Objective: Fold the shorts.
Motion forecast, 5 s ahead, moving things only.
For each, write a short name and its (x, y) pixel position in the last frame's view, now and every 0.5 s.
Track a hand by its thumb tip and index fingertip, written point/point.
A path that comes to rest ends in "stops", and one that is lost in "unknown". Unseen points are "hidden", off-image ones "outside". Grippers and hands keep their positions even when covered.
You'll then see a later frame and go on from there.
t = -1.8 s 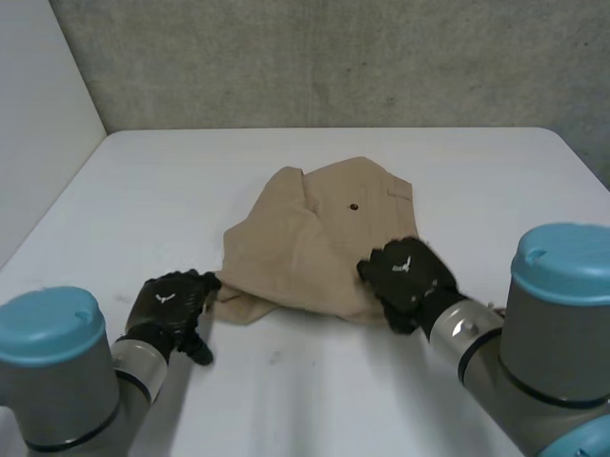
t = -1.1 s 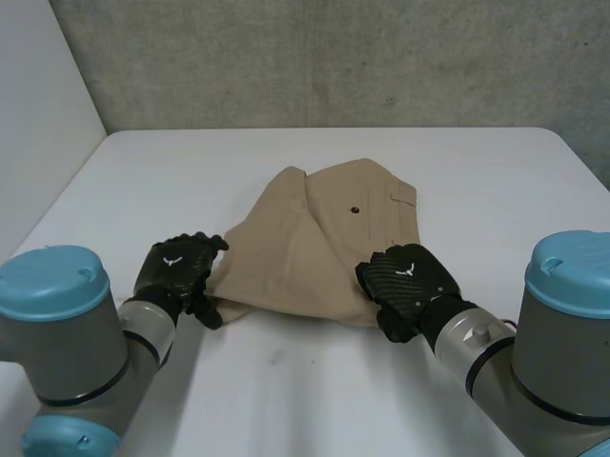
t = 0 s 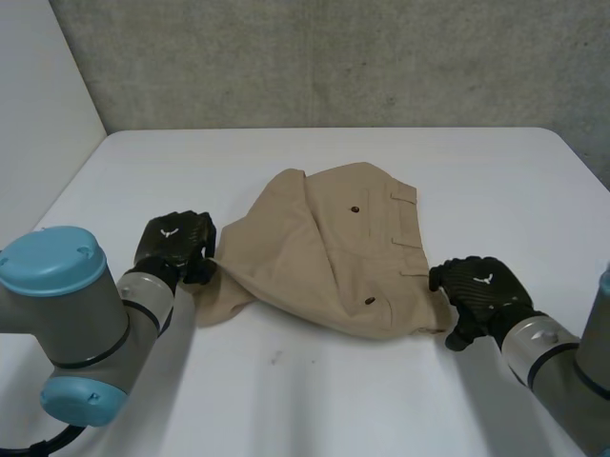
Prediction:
khaki shorts: (325, 252) (321, 250) (295, 133) (310, 300) (327, 293) (334, 290) (332, 289) (331, 283) (331, 275) (330, 272) (326, 268)
left black-gloved robot hand: (211, 268)/(210, 255) (211, 269)/(210, 255) (99, 36)/(94, 14) (166, 107)/(161, 81) (213, 149)/(214, 76) (237, 305)/(255, 218) (249, 433)/(274, 349) (250, 431)/(271, 355) (244, 390)/(258, 332) (237, 355)/(245, 334) (228, 350)/(238, 322)
right black-gloved robot hand: (453, 344)/(433, 288) (413, 322)/(403, 297) (492, 99)/(476, 52) (453, 171)/(439, 136) (438, 209)/(416, 149) (474, 288)/(441, 237) (497, 335)/(453, 294) (484, 321)/(447, 287) (472, 300)/(448, 277) (467, 301)/(445, 279) (451, 296)/(431, 273)

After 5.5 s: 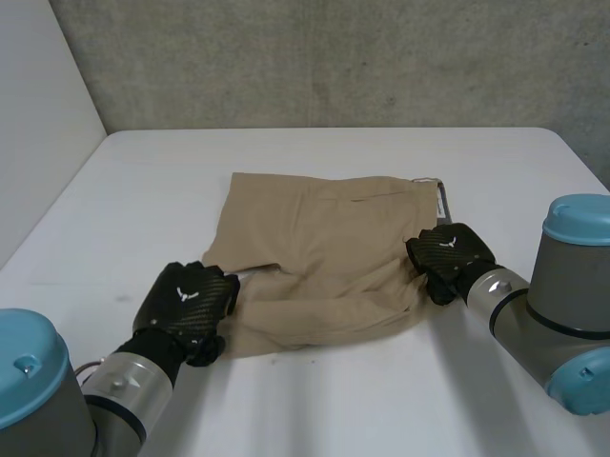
khaki shorts: (321, 264) (321, 263) (320, 262) (317, 256) (316, 266) (331, 290) (353, 287) (358, 283) (356, 282) (374, 286) (386, 289)
left black-gloved robot hand: (218, 345)/(231, 309) (212, 343)/(224, 313) (206, 341)/(217, 317) (185, 302)/(193, 280) (162, 257)/(168, 235) (186, 235)/(191, 215) (236, 225)/(249, 191) (241, 246)/(266, 172) (242, 275)/(268, 189) (243, 303)/(266, 215) (233, 295)/(256, 205)
right black-gloved robot hand: (434, 290)/(417, 267) (434, 291)/(418, 268) (434, 291)/(419, 269) (457, 290)/(437, 266) (500, 284)/(472, 253) (510, 272)/(481, 239) (481, 257)/(456, 219) (487, 266)/(459, 205) (494, 309)/(476, 259) (523, 306)/(517, 283) (431, 248)/(393, 208)

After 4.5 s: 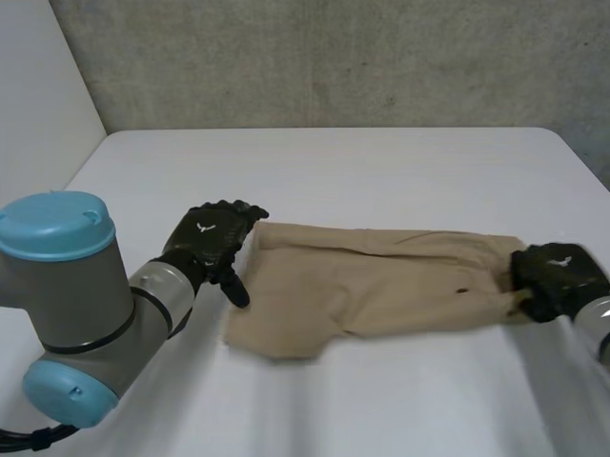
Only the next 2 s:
khaki shorts: (374, 286) (386, 289) (339, 308) (341, 307) (351, 315)
left black-gloved robot hand: (243, 303)/(266, 215) (233, 295)/(256, 205) (205, 223)/(222, 120) (294, 305)/(302, 226) (296, 359)/(304, 273)
right black-gloved robot hand: (523, 306)/(517, 283) (431, 248)/(393, 208) (340, 267)/(297, 176) (384, 311)/(362, 243) (405, 348)/(379, 272)

